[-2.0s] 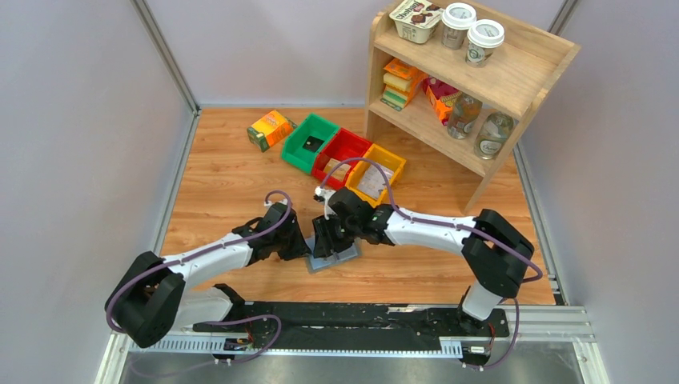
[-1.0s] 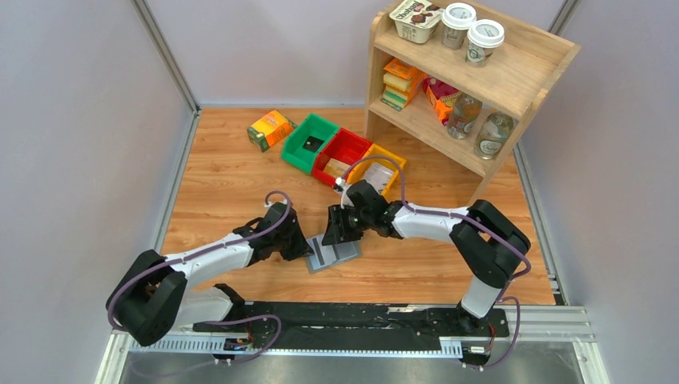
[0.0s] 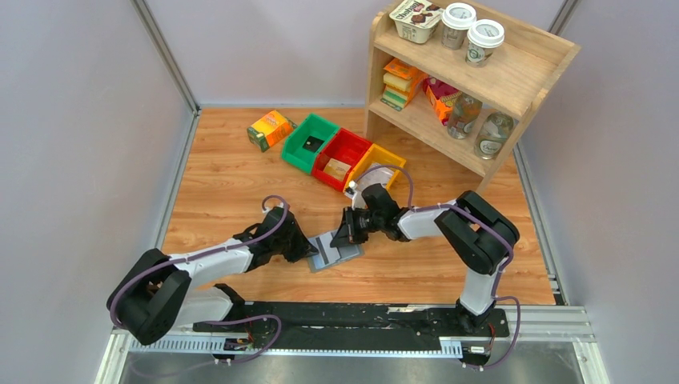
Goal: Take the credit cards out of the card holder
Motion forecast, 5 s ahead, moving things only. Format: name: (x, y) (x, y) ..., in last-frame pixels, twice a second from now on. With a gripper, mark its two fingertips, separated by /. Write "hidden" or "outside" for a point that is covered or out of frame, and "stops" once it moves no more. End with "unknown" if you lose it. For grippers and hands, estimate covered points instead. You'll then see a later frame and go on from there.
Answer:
silver card with black stripe: (329, 248) (338, 243) (357, 211) (365, 197) (373, 183) (377, 177) stops
robot's left gripper: (317, 251)/(317, 251) (318, 251)/(318, 251) (295, 237)/(302, 233) (229, 215)/(254, 208) (210, 219)/(239, 215) (209, 218)/(238, 214) (210, 218)/(239, 214) (251, 222)/(276, 220) (293, 242)/(311, 241) (296, 256)/(310, 253) (304, 256)/(310, 254)
robot's right gripper: (331, 244)/(331, 244) (342, 238)/(342, 238) (359, 209)/(359, 209) (374, 179)/(374, 179) (368, 179)/(368, 179) (367, 182)/(367, 182) (363, 194)/(371, 178) (352, 197)/(370, 183) (337, 234)/(349, 229) (336, 245)/(350, 240) (337, 246)/(350, 242)

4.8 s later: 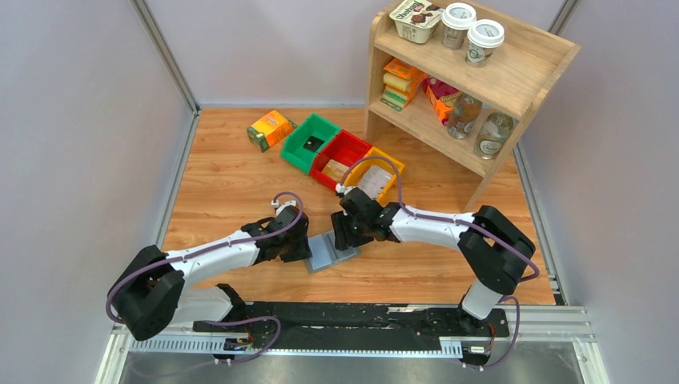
robot's left gripper: (302, 256)/(311, 254) (305, 256)/(311, 254) (307, 256)/(312, 254) (307, 256)/(312, 254) (307, 256)/(312, 254) (307, 256)/(312, 254) (305, 257)/(311, 255) (308, 250)/(314, 248) (315, 249)/(317, 248) (319, 248)/(320, 247) (320, 247)/(320, 247)
robot's right gripper: (336, 246)/(350, 242) (334, 247)/(345, 243) (333, 241)/(347, 236) (338, 244)/(355, 239) (337, 246)/(349, 242) (322, 244)/(332, 239) (319, 250)/(329, 245) (325, 241)/(336, 237) (329, 242)/(336, 241) (334, 242)/(336, 242) (336, 241)/(336, 241)

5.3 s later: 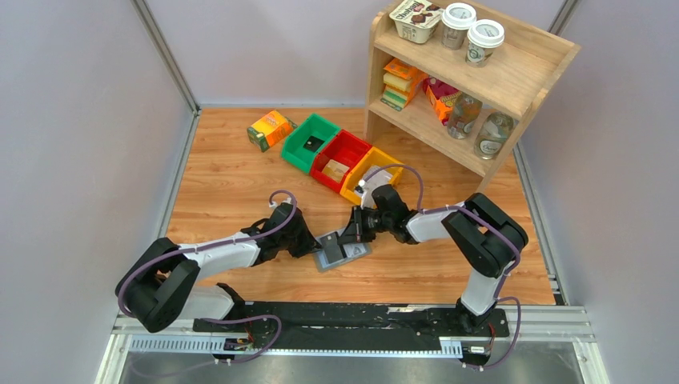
black card: (333, 247) (334, 247) (334, 248) (337, 247) (342, 245) (354, 236) (356, 224) (352, 219) (348, 216) (331, 196) (304, 161)
robot's left gripper: (321, 247)/(321, 247) (321, 247)/(321, 247) (320, 246)/(320, 246) (325, 245)/(325, 245) (326, 245)/(326, 245) (317, 238)/(325, 235) (321, 216)/(335, 220) (339, 213)/(346, 221) (345, 215)/(346, 216) (328, 197)/(328, 197) (298, 155)/(298, 155)
robot's right gripper: (337, 241)/(337, 241) (340, 240)/(340, 240) (340, 240)/(340, 240) (341, 241)/(341, 241) (348, 238)/(348, 238) (360, 233)/(360, 233) (360, 217)/(360, 217) (358, 212)/(358, 212) (356, 212)/(356, 212) (361, 212)/(378, 201) (374, 217)/(396, 207)

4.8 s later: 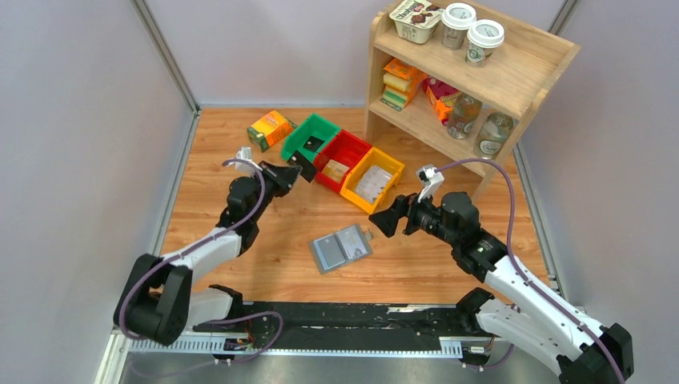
black card: (302, 167) (308, 150) (310, 144) (309, 147) stops
robot's left gripper: (300, 167)/(300, 167) (299, 145)/(299, 145) (302, 140)/(302, 140) (307, 146)/(307, 146) (306, 154)/(307, 151) (299, 152)/(303, 146) (311, 187)/(320, 182) (324, 234)/(328, 233) (326, 253)/(326, 253) (330, 252)/(330, 252) (320, 251)/(320, 251)
robot's right gripper: (370, 216)/(392, 206) (379, 213)/(402, 204) (380, 211)/(404, 203) (380, 212)/(404, 203) (382, 211)/(406, 202) (381, 213)/(405, 204) (367, 222)/(392, 215) (352, 236)/(369, 232) (341, 244)/(351, 242) (338, 246)/(343, 246) (341, 245)/(341, 244)

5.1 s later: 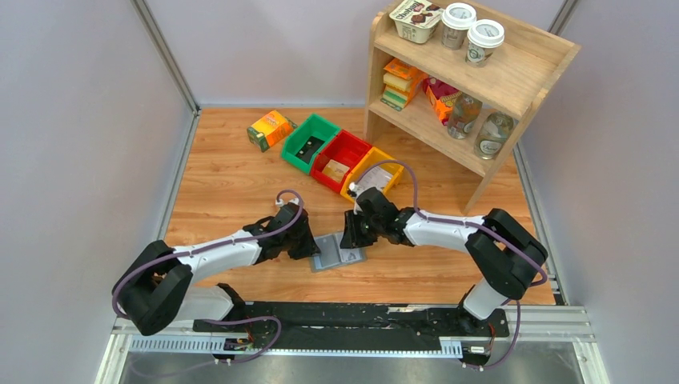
robot's left gripper: (318, 252)/(319, 252) (300, 249)/(302, 248) (294, 258)/(300, 255) (300, 257)/(307, 253) (308, 249)/(312, 248) (307, 243)/(311, 241) (302, 244)/(308, 241) (309, 242)/(311, 240) (314, 242)/(314, 242) stops
robot's right gripper: (340, 246)/(345, 245) (317, 246)/(341, 234) (319, 257)/(343, 242) (323, 249)/(343, 239) (329, 243)/(342, 238) (329, 243)/(341, 239) (329, 245)/(341, 241) (329, 246)/(341, 242) (331, 247)/(340, 244) (325, 251)/(345, 243) (323, 252)/(344, 242)

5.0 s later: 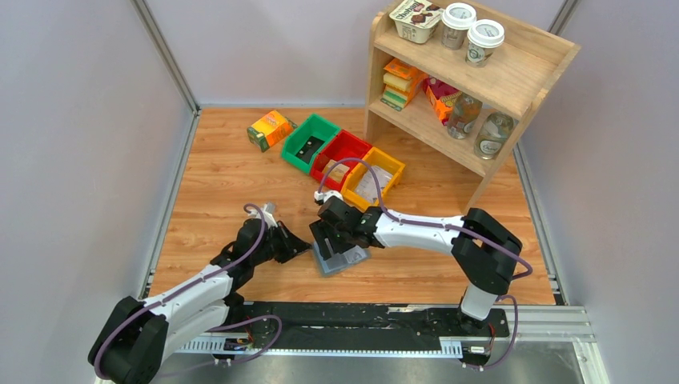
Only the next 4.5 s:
robot's left gripper: (311, 246)/(311, 246) (310, 247)/(310, 247) (310, 247)/(310, 247) (311, 247)/(311, 247) (309, 247)/(309, 247) (306, 250)/(306, 250) (295, 231)/(301, 228) (313, 245)/(314, 244) (320, 251)/(320, 251) (320, 251)/(320, 251)
robot's right gripper: (322, 253)/(343, 242) (325, 255)/(347, 243) (325, 255)/(346, 243) (323, 256)/(344, 245) (328, 253)/(348, 242) (324, 245)/(349, 232) (340, 237)/(353, 233) (333, 240)/(341, 239) (334, 244)/(339, 244) (336, 245)/(339, 245)

